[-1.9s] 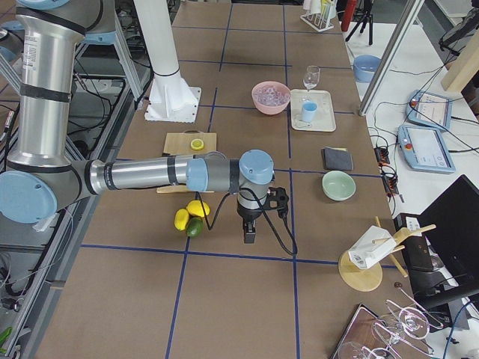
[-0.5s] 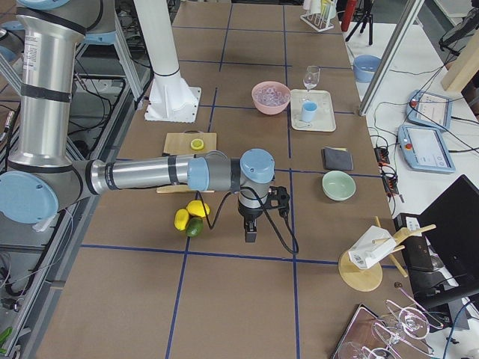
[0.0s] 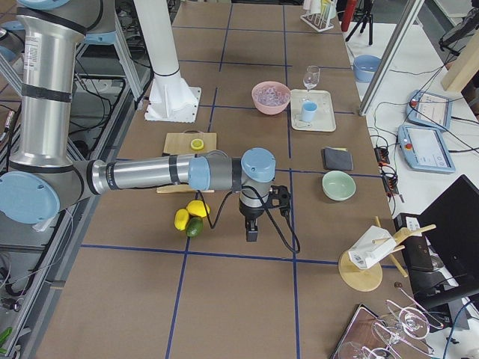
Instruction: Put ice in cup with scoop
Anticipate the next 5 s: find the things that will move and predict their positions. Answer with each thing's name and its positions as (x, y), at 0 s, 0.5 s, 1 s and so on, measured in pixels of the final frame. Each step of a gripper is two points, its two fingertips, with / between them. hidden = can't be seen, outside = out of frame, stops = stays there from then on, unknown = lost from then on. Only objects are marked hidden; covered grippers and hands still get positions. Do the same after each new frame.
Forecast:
robot's left gripper: outside outside outside outside (299, 15)/(289, 20) (288, 53)/(275, 55) (282, 72)/(267, 73) (285, 76)/(269, 77) (281, 84)/(266, 85) (275, 91)/(259, 91) (276, 92)/(260, 92)
robot's right gripper: (248, 213)/(250, 238) (248, 213)/(250, 237) (256, 207)/(259, 231) (268, 198)/(273, 221) (276, 196)/(282, 218) (277, 193)/(283, 215) (275, 190)/(282, 212) (275, 189)/(282, 211) (274, 183)/(281, 204) (268, 164)/(273, 184) (257, 155)/(259, 173)

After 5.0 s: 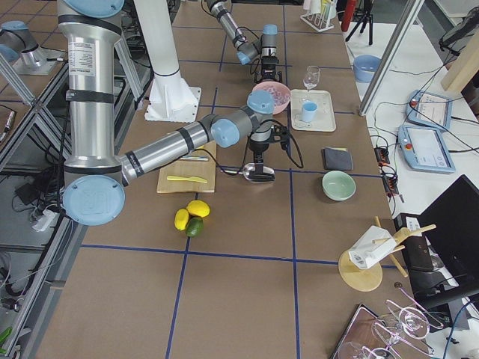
metal scoop: (253, 173) (253, 173) (253, 173) (253, 171) (254, 169) (258, 150) (261, 129) (264, 112) (262, 105) (260, 98) (259, 95)
robot's right gripper: (256, 155)/(258, 173) (242, 157)/(241, 174) (234, 163)/(233, 178) (231, 169)/(230, 178) (231, 170)/(231, 173) (237, 159)/(237, 163) (244, 136)/(246, 139) (246, 120)/(249, 123) (243, 112)/(245, 114) (242, 103)/(246, 105) (245, 98)/(249, 99)

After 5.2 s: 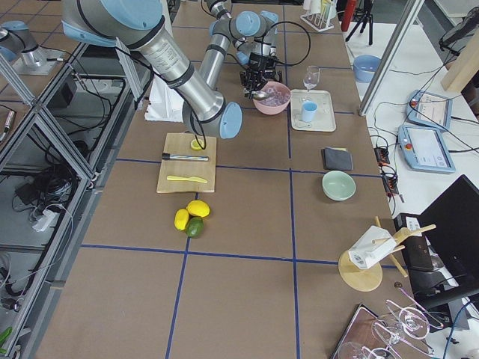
metal scoop: (260, 95) (260, 94) (261, 94) (262, 93) (264, 93) (266, 93) (268, 93) (270, 93) (274, 93) (278, 94) (284, 97)
robot's right gripper: (246, 97)/(250, 99) (247, 94)/(250, 96) (247, 93)/(250, 95) (249, 95)/(252, 96) (250, 97)/(254, 99) (252, 102)/(256, 103) (254, 106)/(257, 107) (252, 108)/(256, 110) (254, 109)/(258, 110) (262, 106)/(266, 108) (273, 107)/(276, 109)

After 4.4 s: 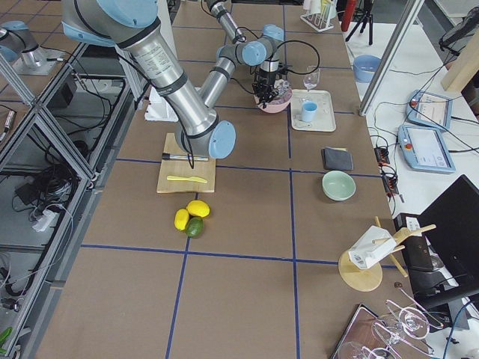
metal scoop: (276, 93) (282, 96) (288, 99) (294, 102) (294, 102) (293, 102) (294, 100) (297, 99) (302, 99) (294, 107) (277, 125)
robot's right gripper: (260, 106)/(263, 108) (269, 106)/(272, 108) (280, 112)/(283, 113) (279, 109)/(283, 110) (278, 106)/(281, 108) (278, 105)/(281, 106) (278, 104)/(282, 106) (280, 101)/(283, 103) (283, 98)/(286, 100) (265, 108)/(266, 111) (250, 126)/(249, 130)

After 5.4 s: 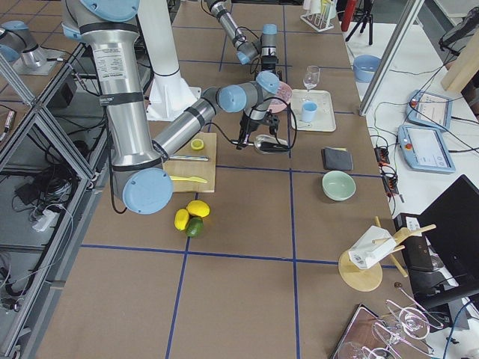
metal scoop: (266, 144) (258, 158) (253, 165) (250, 168) stops
robot's left gripper: (276, 91)/(260, 92) (276, 91)/(260, 92) (276, 91)/(260, 92) (276, 91)/(260, 92) (276, 91)/(260, 91) (276, 91)/(260, 91) (276, 91)/(260, 91) (276, 90)/(260, 91) (280, 82)/(265, 83) (289, 69)/(274, 71) (299, 45)/(285, 49)
robot's right gripper: (238, 146)/(238, 149) (230, 160)/(230, 163) (228, 167)/(227, 171) (225, 167)/(225, 171) (225, 167)/(225, 171) (226, 165)/(225, 174) (237, 152)/(235, 167) (256, 148)/(257, 165) (268, 174)/(276, 193) (262, 218)/(272, 242) (250, 235)/(256, 261)

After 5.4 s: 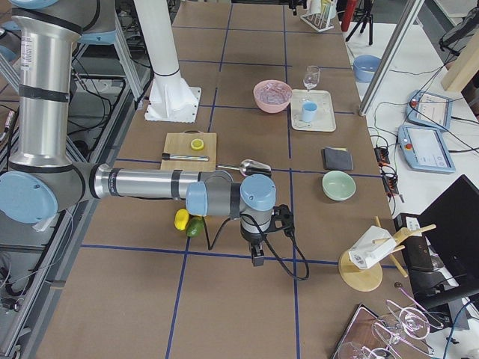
robot's left gripper: (303, 12)/(294, 18) outside outside outside stops

